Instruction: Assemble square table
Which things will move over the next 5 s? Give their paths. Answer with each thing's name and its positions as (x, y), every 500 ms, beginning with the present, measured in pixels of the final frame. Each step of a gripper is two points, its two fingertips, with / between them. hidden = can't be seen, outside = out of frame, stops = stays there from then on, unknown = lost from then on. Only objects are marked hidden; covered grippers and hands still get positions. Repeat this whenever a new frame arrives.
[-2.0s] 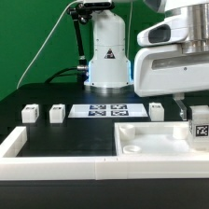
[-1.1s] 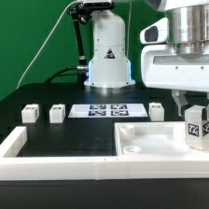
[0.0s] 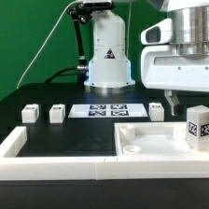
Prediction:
gripper: (182, 115)/outside (182, 118)/outside (185, 120)/outside (195, 119)/outside (193, 119)/outside (190, 118)/(207, 119) (191, 117)/(204, 120) (196, 116)/(203, 120) (193, 115)/outside (187, 118)/outside (183, 122)/outside

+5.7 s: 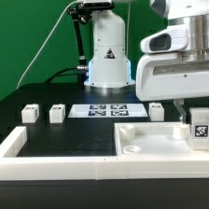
gripper: (191, 123)/outside (192, 122)/outside (197, 121)/outside (199, 120)/(207, 125) (194, 119)/outside (183, 122)/outside (182, 122)/outside (187, 121)/outside (193, 121)/outside (191, 120)/(207, 122) (195, 119)/(206, 123)

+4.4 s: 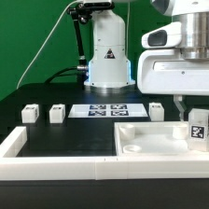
gripper: (191, 120)/outside (195, 119)/(206, 123) (196, 119)/(204, 123) (189, 117)/outside (184, 120)/outside (181, 123)/outside (189, 122)/outside (191, 122)/outside (192, 120)/(207, 123) (192, 120)/(201, 124) (194, 119)/(200, 125)

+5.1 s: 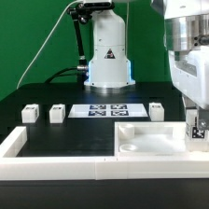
white table leg: (197, 131) (197, 131) (198, 131) (198, 131) (197, 131) (194, 131) (190, 131) stops
white square tabletop: (162, 141) (162, 141) (162, 141) (162, 141) (162, 141) (160, 140) (158, 140) stops
gripper: (192, 118)/(202, 126) (188, 118)/outside (179, 122)/outside (178, 123)/outside (188, 123)/(207, 123) (189, 123)/(207, 124) (182, 122)/(200, 125) (174, 114)/outside (172, 96)/outside (168, 101)/outside (161, 100)/(199, 100)

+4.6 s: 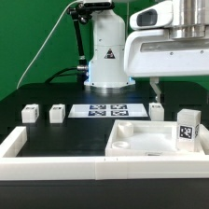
gripper: (166, 103)/(207, 102) (161, 101)/(199, 100) (163, 98)/(199, 97) (155, 98)/(188, 97) (156, 96)/(187, 95) (150, 98)/(179, 97) (145, 99)/(174, 100) (141, 99)/(168, 101) (140, 99)/(167, 101) (140, 103)/(167, 102) (140, 103)/(166, 102)

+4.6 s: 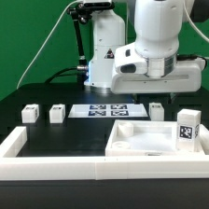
white table leg: (156, 112) (156, 112) (156, 112) (156, 112) (154, 112) (154, 112) (152, 104) (153, 96) (152, 92) (150, 91) (144, 90)
gripper: (140, 103)/(167, 102) (140, 102)/(166, 101) (143, 104)/(169, 104) (143, 107)/(168, 107) (146, 108)/(163, 108) (148, 108)/(159, 108) (145, 99)/(157, 99) (146, 89)/(158, 89) (144, 90)/(157, 89) (142, 88)/(156, 87) (135, 91)/(149, 90)

